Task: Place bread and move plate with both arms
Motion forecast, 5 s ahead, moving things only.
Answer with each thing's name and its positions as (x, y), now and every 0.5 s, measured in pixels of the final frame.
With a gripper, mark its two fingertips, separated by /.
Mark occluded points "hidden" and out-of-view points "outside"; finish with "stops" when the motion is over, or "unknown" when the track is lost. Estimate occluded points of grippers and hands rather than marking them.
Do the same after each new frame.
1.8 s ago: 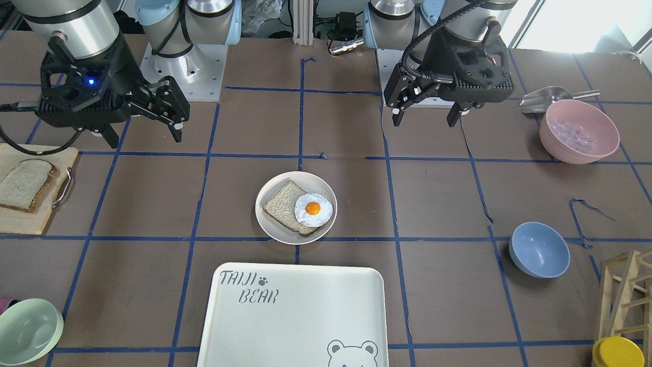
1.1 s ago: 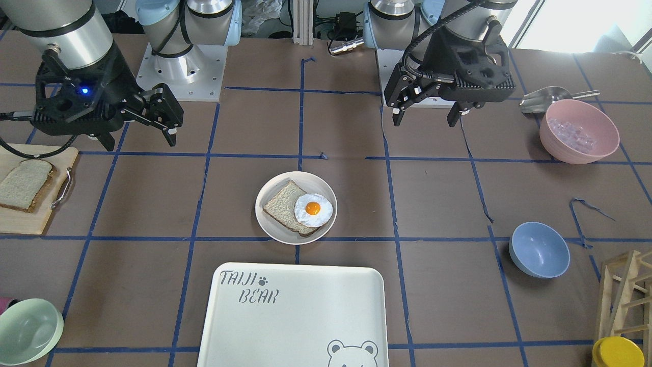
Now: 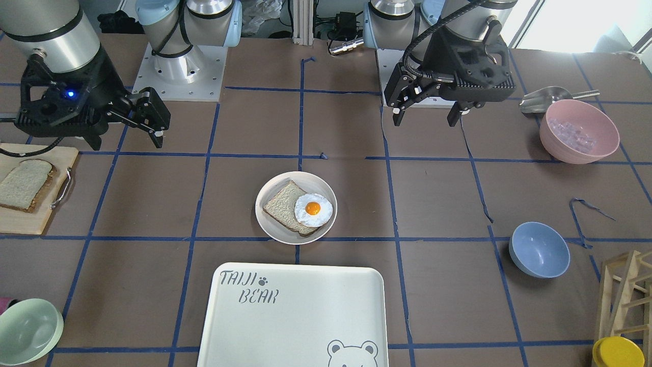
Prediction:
robot's right gripper: (160, 144)/(102, 146) (160, 144)/(102, 146) (164, 142)/(107, 144) (167, 138)/(111, 139) (166, 139)/(111, 137) (152, 143)/(97, 141) (128, 147)/(73, 143) (74, 175)/(23, 169) (59, 189)/(19, 184) (49, 189)/(23, 185) (40, 192)/(22, 189)

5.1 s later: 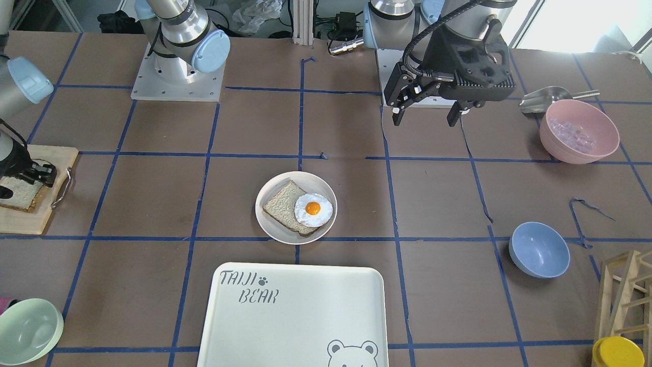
plain bread slice: (24, 185) (24, 185) (19, 186) (17, 189) (33, 194) (104, 207) (224, 206) (269, 203) (294, 199) (298, 202) (302, 205)
robot's right gripper: (40, 192)/(22, 190) (39, 193)/(26, 191) (32, 191)/(30, 191) (24, 187)/(22, 186) (39, 184)/(37, 183) (110, 190)/(108, 190) (244, 192)/(242, 192) (295, 184)/(293, 184) (307, 187)/(305, 186) (306, 188)/(304, 188) (313, 190)/(306, 190)

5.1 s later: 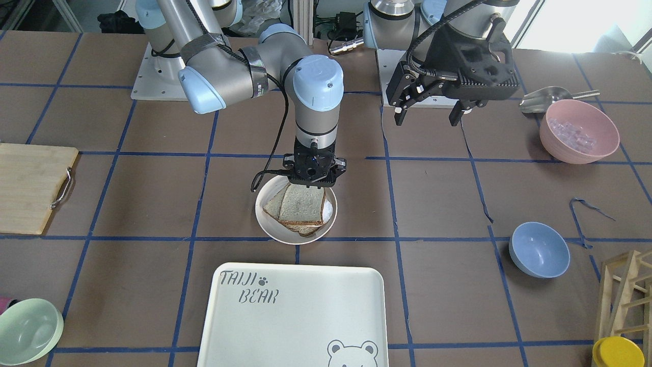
plain bread slice: (303, 205) (302, 204) (302, 203) (302, 202) (302, 202) (302, 202) (302, 204) (304, 210) (305, 215) (306, 230) (306, 269)
round white plate: (295, 207) (295, 207) (295, 207) (295, 207) (295, 207) (295, 207) (296, 209) (299, 216) (301, 223) (302, 238) (301, 275)
egg-topped bread slice: (292, 208) (292, 208) (292, 208) (292, 208) (292, 208) (292, 208) (293, 211) (296, 217) (298, 224) (299, 240) (297, 279)
fried egg: (313, 210) (313, 210) (313, 210) (313, 210) (313, 210) (313, 210) (314, 212) (316, 218) (319, 224) (321, 239) (320, 276)
robot's left gripper: (447, 124)/(399, 123) (448, 124)/(400, 124) (434, 150)/(390, 151) (400, 196)/(365, 202) (366, 207)/(335, 212) (357, 208)/(328, 211) (348, 206)/(327, 208) (340, 207)/(332, 207) (338, 210)/(336, 210) (340, 223)/(339, 223) (343, 269)/(341, 269)
robot's right gripper: (314, 191)/(306, 190) (312, 203)/(287, 202) (254, 215)/(212, 215) (214, 169)/(162, 173) (189, 149)/(131, 152) (185, 149)/(127, 154) stops

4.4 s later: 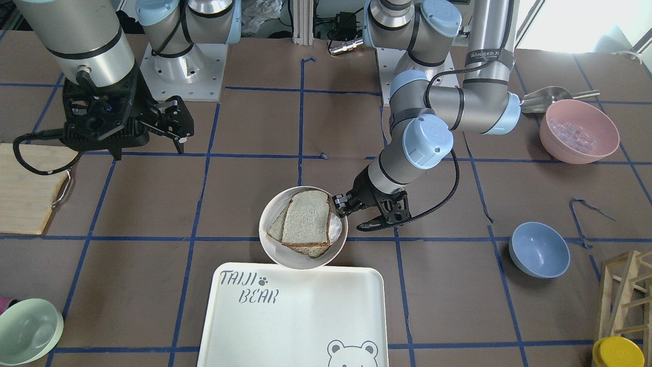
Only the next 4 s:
plain bread slice: (307, 219) (306, 258) (305, 297) (305, 328) stops
round white plate: (303, 227) (301, 265) (300, 302) (298, 332) stops
egg-topped bread slice: (300, 229) (298, 268) (296, 307) (294, 338) stops
fried egg: (321, 228) (321, 266) (320, 303) (320, 333) stops
robot's left gripper: (340, 217)/(338, 217) (342, 252)/(341, 252) (342, 311)/(341, 311) (344, 320)/(342, 321) (372, 281)/(344, 291) (412, 187)/(368, 189) (447, 125)/(400, 126) (453, 118)/(405, 118) (454, 116)/(407, 117)

